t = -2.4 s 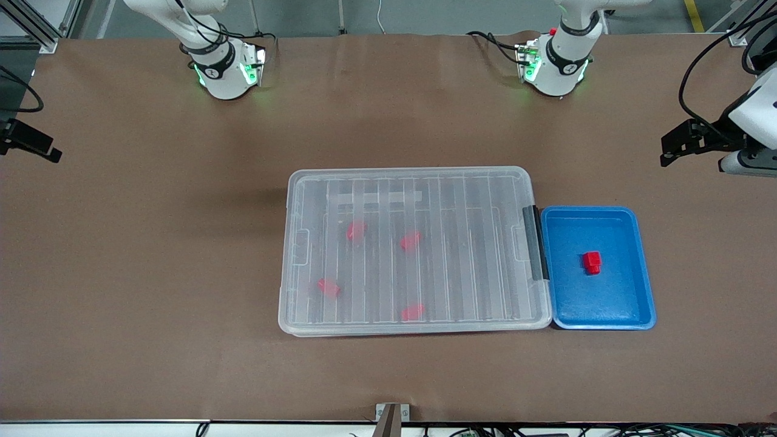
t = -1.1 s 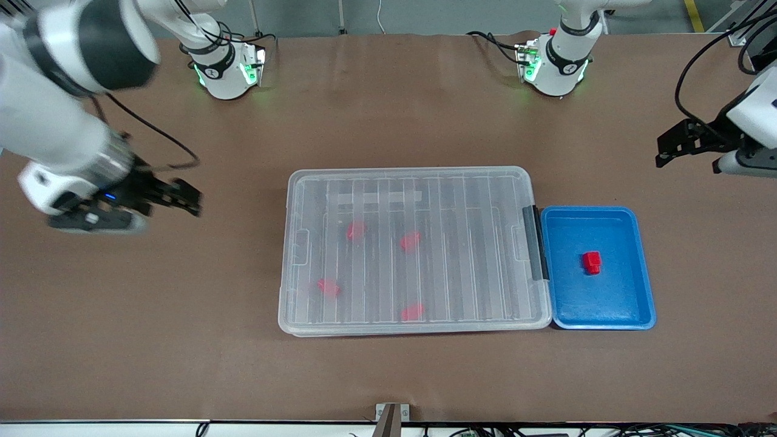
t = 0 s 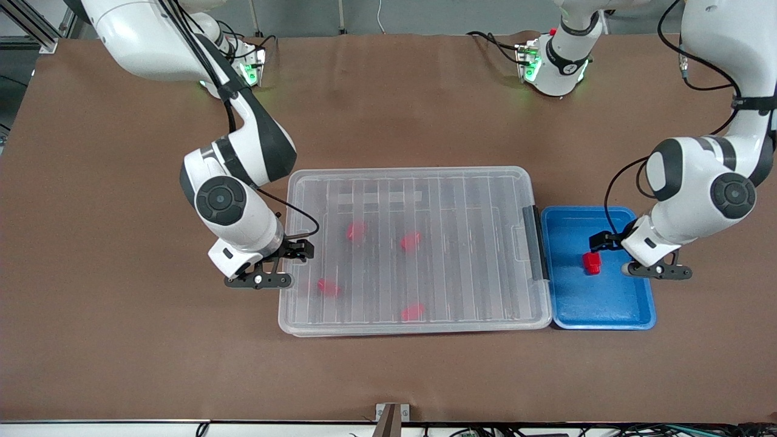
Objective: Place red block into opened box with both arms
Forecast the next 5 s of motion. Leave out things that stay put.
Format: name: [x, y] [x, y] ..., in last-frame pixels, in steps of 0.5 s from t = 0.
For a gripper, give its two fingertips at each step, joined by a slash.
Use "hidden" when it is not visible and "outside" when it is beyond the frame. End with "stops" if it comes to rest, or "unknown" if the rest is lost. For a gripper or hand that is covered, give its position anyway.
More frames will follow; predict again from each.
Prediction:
clear plastic lid: [412, 250] [410, 250] [402, 251] [383, 251] [356, 252] [332, 252] stops
red block: [591, 262] [591, 262] [591, 262] [594, 262] [599, 262] [641, 265] [583, 253] hidden hidden hidden hidden
robot's left gripper: [594, 250]/[629, 253] [581, 259]/[614, 262] [579, 263]/[608, 264] [585, 262]/[605, 263] [590, 261]/[603, 262] [630, 267]/[644, 268] [581, 248]/[597, 248] [502, 244]/[517, 244] [485, 259]/[498, 259] [475, 264]/[488, 264] [465, 264]/[477, 265]
robot's right gripper: [265, 258]/[303, 257] [261, 262]/[299, 262] [244, 268]/[282, 268] [222, 274]/[261, 272] [193, 277]/[232, 273] [168, 279]/[207, 272] [147, 280]/[190, 276] [59, 209]/[111, 216] [5, 163]/[56, 171] stops

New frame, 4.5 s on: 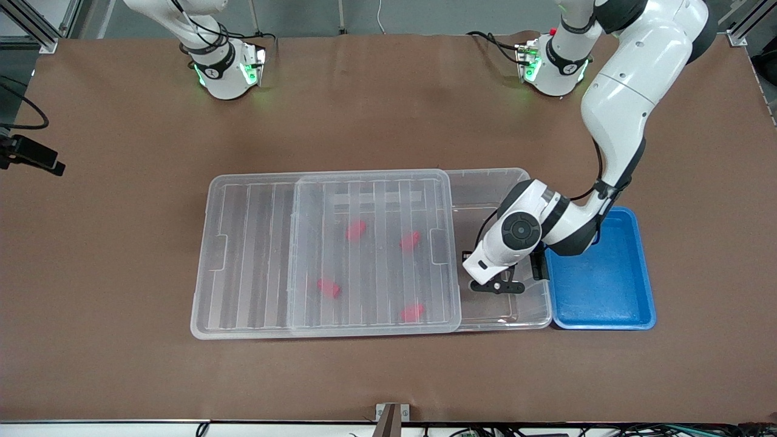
clear plastic lid: [328, 252] [328, 252] [328, 252] [328, 252] [328, 252] [328, 252] [328, 252] [335, 252] [355, 251] [380, 250] [396, 250]
robot's left gripper: [475, 264]/[487, 264] [465, 264]/[477, 265] [468, 266]/[481, 267] [467, 266]/[499, 267] [473, 255]/[511, 254] [520, 231]/[564, 231] [646, 194]/[701, 192] [696, 164]/[754, 166] [692, 166]/[749, 168] [691, 177]/[747, 177] [688, 171]/[741, 169]
robot's right gripper: [10, 164]/[61, 170] [10, 164]/[61, 170] [10, 165]/[61, 170] [9, 165]/[60, 170] [19, 183]/[69, 187] [99, 257]/[139, 254] [177, 260]/[186, 258] [204, 255]/[206, 255] [228, 251]/[230, 251] [262, 250]/[264, 249] [268, 251]/[270, 251]

